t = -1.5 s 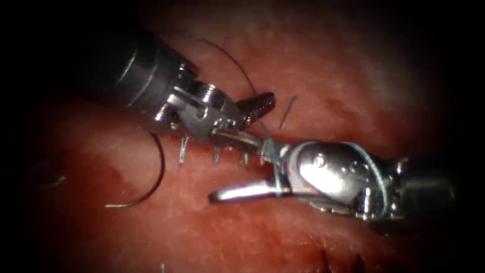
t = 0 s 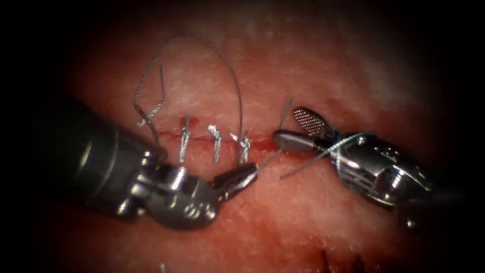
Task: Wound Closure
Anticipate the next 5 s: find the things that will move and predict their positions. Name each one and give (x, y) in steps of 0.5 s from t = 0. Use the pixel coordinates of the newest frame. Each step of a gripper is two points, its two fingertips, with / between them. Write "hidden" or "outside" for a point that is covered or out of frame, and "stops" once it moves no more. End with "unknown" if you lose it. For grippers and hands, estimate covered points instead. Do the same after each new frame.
curved suture needle: (148, 155) (147, 164) (146, 172) (147, 176) (149, 167) (140, 162) (136, 147) (140, 115) (144, 84) (142, 67) (149, 60)
long suture thread: (250, 121) (251, 123) (251, 124) (247, 111) (236, 70) (246, 74) (253, 78) (261, 85) (266, 90) (266, 96) (273, 103)
short thread offcut: (157, 99) (157, 99) (157, 99) (160, 103) (171, 113) (171, 111) (171, 103) (171, 83) (178, 71) (181, 63) (185, 55)
left gripper: (254, 166)/(256, 174) (249, 150)/(252, 157) (245, 133)/(247, 141) (240, 90)/(242, 97) (236, 2)/(237, 7) outside outside outside outside outside outside
right gripper: (275, 137)/(296, 110) (276, 132)/(291, 112) (277, 127)/(287, 114) (278, 125)/(284, 118) (276, 137)/(283, 130) (274, 156)/(280, 149) (274, 178)/(281, 171) (275, 198)/(282, 191) (277, 209)/(285, 203) (277, 215)/(285, 209) (280, 224)/(305, 200)

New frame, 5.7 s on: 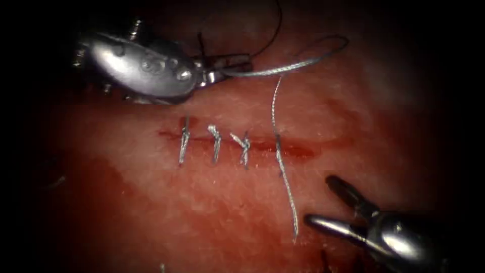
curved suture needle: (177, 66) (172, 81) (168, 81) (173, 87) (176, 102) (174, 104) (174, 104) (174, 104) (174, 104) (153, 110) (120, 129)
long suture thread: (284, 87) (278, 94) (274, 99) (273, 99) (268, 109) (270, 116) (271, 120) (270, 119) (265, 120) (246, 146) (224, 172)
left gripper: (249, 58)/(251, 68) (237, 127)/(238, 136) (243, 151)/(245, 158) (259, 109)/(260, 117) (241, 68)/(242, 76) (242, 63)/(242, 70) (243, 62)/(243, 69) (243, 68)/(243, 75) (234, 82)/(235, 90) (206, 172)/(206, 181) outside
right gripper: (306, 219)/(329, 178) (278, 159)/(284, 141) (258, 95)/(261, 86) (231, 83)/(233, 76) (231, 124)/(232, 116) (265, 181)/(251, 164) (293, 213)/(267, 189) (286, 208)/(274, 195) (282, 206)/(277, 199) (285, 199)/(280, 192) (289, 165)/(284, 157)

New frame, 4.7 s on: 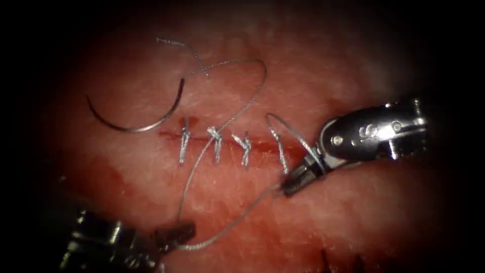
curved suture needle: (139, 114) (108, 139) (115, 110) (128, 94) (159, 85) (197, 116) (210, 146) (221, 140) (228, 136) stops
long suture thread: (235, 163) (216, 178) (225, 188) (232, 194) (231, 199) (241, 196) (246, 188) (262, 195) (250, 183) (215, 145) (205, 132)
left gripper: (192, 225)/(193, 234) outside outside outside outside outside outside outside (161, 186)/(161, 205) (136, 133)/(136, 152) (122, 104)/(124, 121)
right gripper: (287, 194)/(282, 187) (289, 145)/(285, 138) (286, 121)/(282, 114) (284, 106)/(283, 99) (292, 110)/(293, 102) (296, 106)/(298, 98) (297, 98)/(300, 82) (317, 108)/(324, 79) (319, 158)/(326, 119) (317, 205)/(323, 155) (338, 239)/(341, 173)

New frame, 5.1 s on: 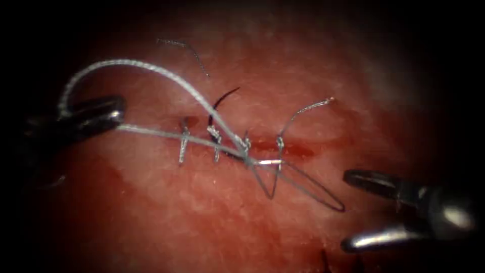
curved suture needle: (228, 135) (228, 135) (277, 148) (426, 205) hidden hidden hidden (427, 228) (419, 233) hidden hidden
long suture thread: (205, 130) (193, 133) (225, 130) (252, 143) (261, 143) (277, 134) (289, 145) (299, 139) (307, 137) (312, 136) (313, 134)
left gripper: (121, 101)/(123, 118) (102, 107)/(104, 124) (116, 121)/(118, 138) (149, 136)/(150, 153) (164, 120)/(164, 137) (191, 98)/(191, 114) (224, 95)/(226, 110) (247, 73)/(248, 87) (264, 64)/(266, 76) (272, 72)/(273, 82) (273, 93)/(274, 101)
right gripper: (343, 246)/(345, 176) (294, 249)/(299, 185) (364, 135)/(366, 116) (443, 116)/(444, 106) outside outside outside (310, 175)/(311, 162) (298, 178)/(299, 166) (280, 169)/(282, 158) (259, 151)/(262, 141)

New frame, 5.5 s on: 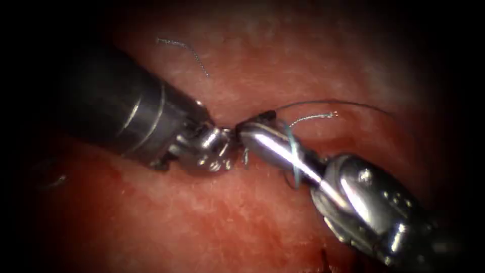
long suture thread: (314, 133) (312, 157) (314, 160) (318, 147) (312, 140) (315, 142) (321, 148) (327, 153) (331, 155) stops
left gripper: (274, 113)/(275, 119) (269, 125)/(270, 132) (275, 117)/(277, 126) (286, 97)/(288, 105) (287, 96)/(288, 104) (289, 115)/(290, 122) (287, 124)/(288, 131) (284, 133)/(286, 140) (288, 147)/(290, 154) (294, 163)/(296, 171) (300, 175)/(302, 184)
right gripper: (237, 133)/(243, 124) (269, 135)/(276, 126) (262, 157)/(268, 149) (223, 186)/(227, 177) (211, 176)/(215, 166) (221, 158)/(227, 148) (249, 153)/(258, 143) (276, 148)/(289, 138) (289, 138)/(300, 130) (293, 125)/(300, 118) (282, 113)/(287, 107)

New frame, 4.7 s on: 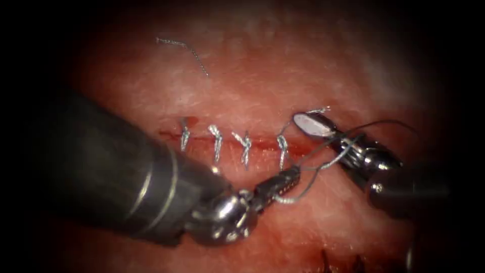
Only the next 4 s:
curved suture needle: (412, 250) (413, 246) (412, 247) (411, 249) (396, 231) (378, 208) (365, 191) (355, 161) (349, 136)
long suture thread: (333, 155) (330, 152) (326, 141) (323, 131) (314, 117) (303, 101) (302, 93) (299, 86) (296, 83)
left gripper: (297, 169)/(299, 177) (302, 180)/(304, 188) (283, 148)/(285, 156) (264, 116)/(265, 125) outside outside outside outside outside
right gripper: (294, 120)/(299, 114) (274, 108)/(279, 103) (275, 111)/(280, 105) (276, 113)/(282, 107) (273, 125)/(279, 119) (270, 140)/(275, 133) (279, 152)/(285, 145) (276, 169)/(281, 161) (266, 187)/(270, 179)

